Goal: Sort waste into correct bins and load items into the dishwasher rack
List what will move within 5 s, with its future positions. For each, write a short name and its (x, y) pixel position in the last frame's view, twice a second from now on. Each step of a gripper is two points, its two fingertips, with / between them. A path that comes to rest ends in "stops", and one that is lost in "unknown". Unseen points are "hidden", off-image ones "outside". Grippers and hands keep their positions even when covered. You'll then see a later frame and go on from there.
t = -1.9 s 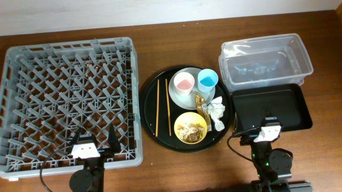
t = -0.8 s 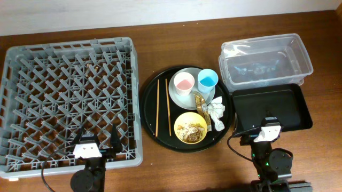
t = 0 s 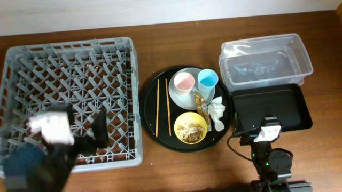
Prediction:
wooden chopstick: (157, 108) (157, 108) (157, 108) (157, 108) (157, 108) (155, 99) (134, 92) (124, 99) stops
robot's left gripper: (67, 103)/(104, 105) (143, 81)/(149, 81) (156, 100)/(162, 101) (157, 99)/(163, 100) (157, 103)/(162, 103) (160, 104)/(160, 104) (120, 79)/(120, 79) (123, 92)/(123, 92) (123, 91)/(126, 91) (162, 101)/(169, 101) (165, 109)/(170, 108)

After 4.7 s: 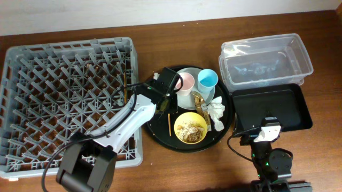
wooden chopstick: (168, 107) (168, 107) (168, 107) (168, 107) (168, 107) (146, 103) (129, 100) stops
robot's left gripper: (163, 106)/(170, 106) (166, 109)/(171, 108) (167, 107)/(171, 107) (167, 107)/(171, 107) (167, 107)/(170, 106) (149, 88)/(149, 88) (129, 99)/(129, 99) (124, 96)/(136, 95) (133, 86)/(154, 86) (130, 86)/(157, 86) (130, 86)/(157, 86)
robot's right gripper: (237, 113)/(265, 111) (237, 113)/(265, 111) (237, 113)/(265, 111) (237, 113)/(265, 111) (237, 113)/(265, 111) (237, 113)/(265, 111) (237, 113)/(265, 111) (237, 113)/(265, 111) (234, 115)/(262, 109) (213, 107)/(232, 106) (209, 118)/(220, 117)

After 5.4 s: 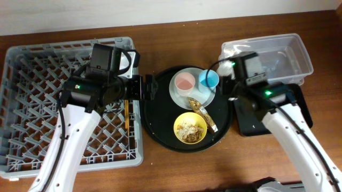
crumpled white napkin: (227, 66) hidden (248, 70) stops
gold snack wrapper: (203, 114) (203, 114) (202, 114) (208, 103) (223, 78) (238, 53) hidden (260, 58) stops
yellow bowl: (190, 128) (190, 128) (190, 128) (188, 128) (184, 129) (180, 130) (178, 130) (178, 130) (178, 130) (178, 130) (194, 113)
robot's left gripper: (130, 86)/(157, 86) (130, 86)/(157, 86) (130, 86)/(157, 86) (130, 86)/(157, 86) (130, 86)/(157, 86) (130, 86)/(157, 86) (130, 86)/(157, 86) (130, 84)/(157, 84) (84, 85)/(113, 77) stops
robot's right gripper: (232, 81)/(232, 81) (247, 64)/(273, 69) (222, 117)/(224, 117) (197, 133)/(199, 132) (199, 125)/(216, 117) (207, 98)/(207, 98) (247, 55)/(257, 63) (198, 103)/(214, 98) (162, 149)/(169, 138) (169, 144)/(170, 143) (177, 122)/(177, 122)

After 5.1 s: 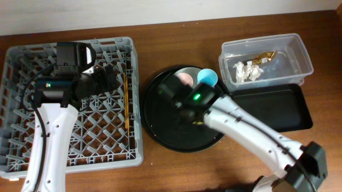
yellow bowl: (197, 110) (232, 102) (261, 98) (275, 98) (268, 99) (219, 111) (188, 129) stops
pink cup: (182, 85) hidden (182, 85) (182, 85) (182, 85) (182, 85) (183, 84) (188, 78) (193, 72) (191, 72) (186, 73)
robot's left gripper: (84, 85)/(113, 77) (84, 85)/(113, 77) (84, 85)/(113, 77) (84, 85)/(113, 77) (84, 85)/(113, 77) (83, 86)/(112, 77) (83, 86)/(112, 78) (83, 85)/(112, 77) (83, 85)/(112, 77) (121, 78)/(143, 74) (168, 78)/(173, 87)
robot's right gripper: (186, 115)/(186, 115) (259, 88)/(259, 88) (272, 93)/(272, 93) (285, 93)/(285, 93) (287, 91)/(287, 91) (202, 117)/(202, 117) (170, 129)/(181, 119) (169, 93)/(178, 86) (176, 81)/(176, 81) (219, 81)/(219, 81) (198, 78)/(198, 78)

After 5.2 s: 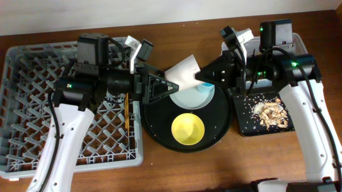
pink cup: (183, 73) (180, 74) (184, 75) (185, 80) (121, 62) (117, 58) (120, 64) stops
robot's left gripper: (169, 77)/(177, 87) (171, 79)/(176, 87) (173, 81)/(175, 87) (173, 81)/(175, 87) (112, 69)/(123, 68) (105, 63)/(118, 60) (104, 68)/(125, 62) (91, 84)/(115, 78) (92, 88)/(115, 82) stops
robot's right gripper: (196, 76)/(196, 76) (193, 76)/(193, 76) (205, 70)/(202, 61) (193, 86)/(193, 86) (225, 85)/(225, 85) (224, 90)/(225, 90) (223, 89)/(226, 89) (198, 83)/(204, 79) (197, 91)/(200, 89) (198, 85)/(202, 84) (200, 83)/(200, 83)

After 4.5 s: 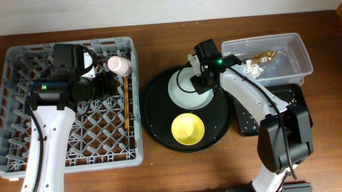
blue cup: hidden hidden hidden hidden (189, 68) (173, 76) (166, 82) (166, 83) (166, 84) (129, 80) (90, 76)
robot's left gripper: (92, 90)/(115, 84) (91, 90)/(117, 84) (145, 81)/(155, 92) (159, 83)/(166, 100) (161, 83)/(167, 101) (161, 82)/(167, 100) (166, 85)/(169, 100) (167, 87)/(168, 98) (159, 84)/(162, 94) (131, 74)/(137, 80) (81, 87)/(94, 83)
robot's right gripper: (198, 85)/(202, 84) (200, 83)/(200, 83) (202, 69)/(202, 69) (185, 87)/(185, 87) (191, 76)/(191, 76) (183, 85)/(183, 85) (175, 89)/(175, 88) (180, 86)/(181, 78) (182, 85)/(183, 83) (197, 86)/(205, 79) (208, 106)/(220, 101)

